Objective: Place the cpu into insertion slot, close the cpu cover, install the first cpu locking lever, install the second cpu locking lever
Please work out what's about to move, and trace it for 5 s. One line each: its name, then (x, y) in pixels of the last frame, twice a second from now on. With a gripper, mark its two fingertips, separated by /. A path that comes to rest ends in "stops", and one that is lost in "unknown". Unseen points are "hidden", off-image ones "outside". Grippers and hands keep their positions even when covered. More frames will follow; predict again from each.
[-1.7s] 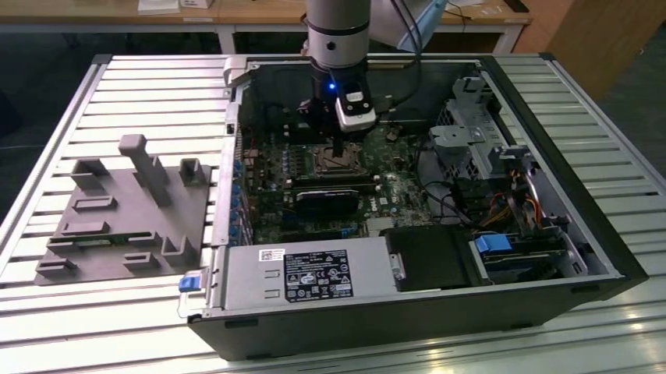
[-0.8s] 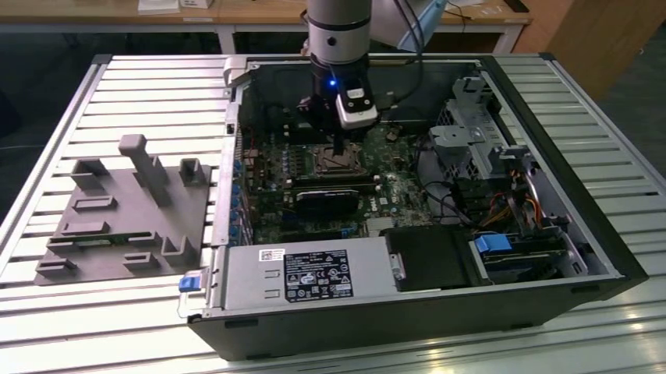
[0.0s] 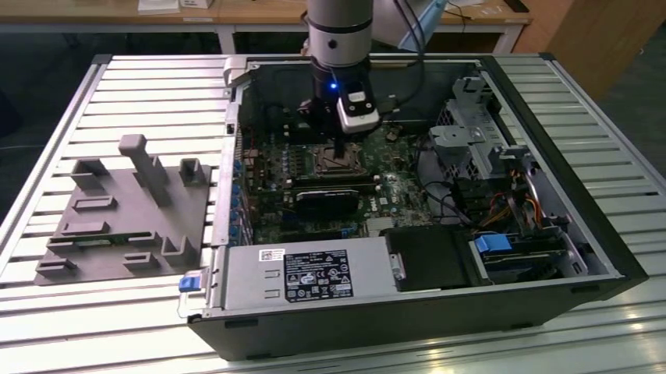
gripper: (341, 160)/(341, 160) (341, 164)/(341, 164) (342, 166)/(342, 166) (342, 168)/(342, 168) (342, 169)/(342, 169) (341, 169)/(341, 169) (336, 171)/(336, 171) (333, 172)/(333, 172) stops

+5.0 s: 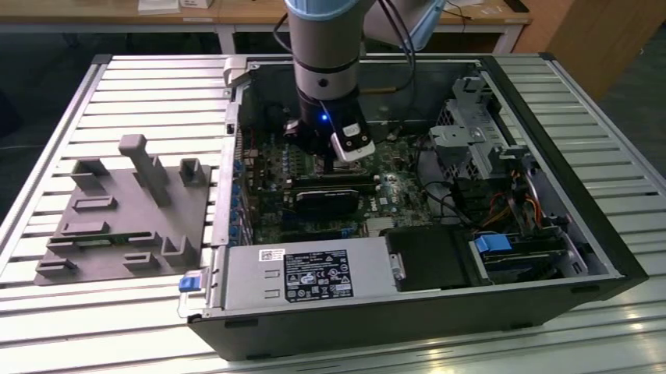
gripper: (330, 171)/(330, 171) (330, 173)/(330, 173) (329, 175)/(329, 175) (328, 175)/(327, 175) (326, 176)/(326, 176) (324, 177)/(324, 177) (321, 176)/(321, 176) (319, 177)/(319, 177) stops

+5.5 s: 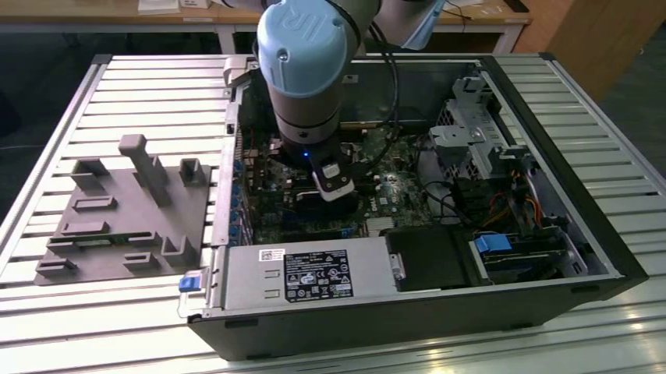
gripper: (314, 177)/(314, 177) (314, 178)/(314, 178) (314, 178)/(314, 178) (314, 175)/(314, 175) (314, 172)/(314, 172) (314, 169)/(314, 169) (321, 169)/(321, 169) (331, 168)/(331, 168) (337, 168)/(336, 168) stops

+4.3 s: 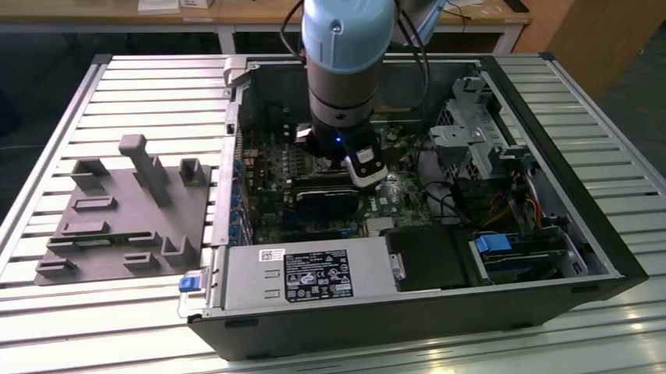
gripper: (337, 168)/(337, 168) (338, 169)/(338, 169) (338, 170)/(338, 170) (340, 170)/(339, 170) (339, 168)/(339, 168) (339, 165)/(339, 165) (339, 163)/(338, 163) (338, 161)/(338, 161) (338, 158)/(338, 158) (339, 153)/(339, 153) (339, 152)/(339, 152)

